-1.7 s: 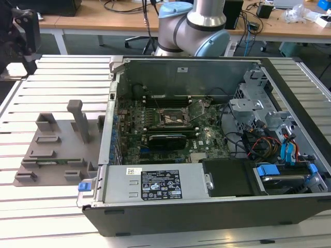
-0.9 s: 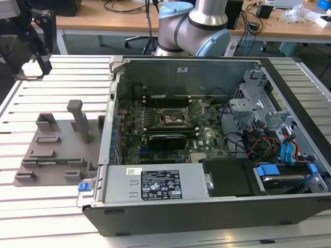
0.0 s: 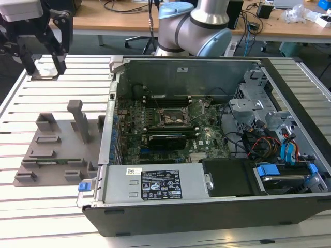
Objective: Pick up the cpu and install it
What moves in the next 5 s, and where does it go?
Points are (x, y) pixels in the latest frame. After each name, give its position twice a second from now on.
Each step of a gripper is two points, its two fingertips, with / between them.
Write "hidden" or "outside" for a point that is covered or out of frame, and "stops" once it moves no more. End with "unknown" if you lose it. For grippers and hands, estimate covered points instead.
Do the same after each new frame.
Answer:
silver square CPU: (46, 71) (53, 71) (60, 71) (65, 71) (69, 71) (77, 71) (83, 71) (91, 71) (97, 71) (103, 71) (110, 71)
gripper: (64, 75)/(39, 76) (71, 75)/(47, 75) (77, 75)/(53, 75) (82, 75)/(57, 75) (86, 75)/(62, 75) (93, 75)/(69, 75) (99, 74)/(75, 75) (106, 74)/(83, 75) (112, 74)/(89, 75) (118, 74)/(94, 75) (124, 74)/(100, 75)

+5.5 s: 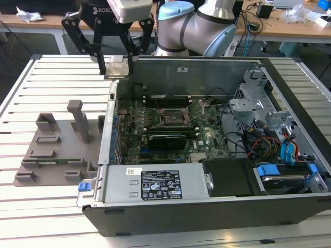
silver square CPU: (117, 70) (122, 70) (127, 70) (137, 70) (147, 69) (151, 69) (153, 69) (156, 70) (158, 71) (161, 73) (164, 74)
gripper: (130, 74)/(107, 75) (135, 74)/(112, 74) (141, 74)/(118, 74) (159, 73)/(136, 74) (162, 73)/(139, 73) (163, 72)/(141, 73) (164, 72)/(143, 72) (166, 73)/(145, 73) (168, 74)/(148, 74) (171, 75)/(151, 75) (175, 76)/(155, 76)

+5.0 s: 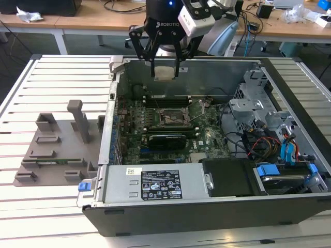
silver square CPU: (164, 74) (167, 76) (168, 78) (169, 79) (170, 80) (171, 82) (172, 83) (173, 85) (173, 86) (174, 88) (174, 89)
gripper: (175, 76)/(155, 76) (177, 78)/(157, 78) (178, 80)/(159, 80) (178, 82)/(159, 82) (179, 83)/(160, 83) (180, 84)/(161, 84) (181, 85)/(163, 86) (181, 87)/(163, 87) (182, 88)/(163, 89) (182, 90)/(164, 90) (183, 91)/(165, 91)

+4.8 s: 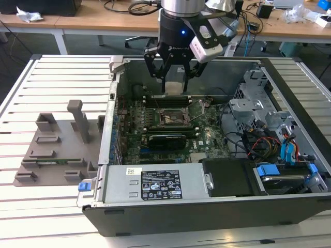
silver square CPU: (174, 88) (174, 90) (176, 92) (177, 93) (179, 93) (180, 93) stops
gripper: (183, 90)/(164, 91) (183, 92)/(165, 93) (184, 94)/(166, 95) (185, 95)/(168, 95) (186, 94)/(169, 95) (188, 95)/(171, 95) stops

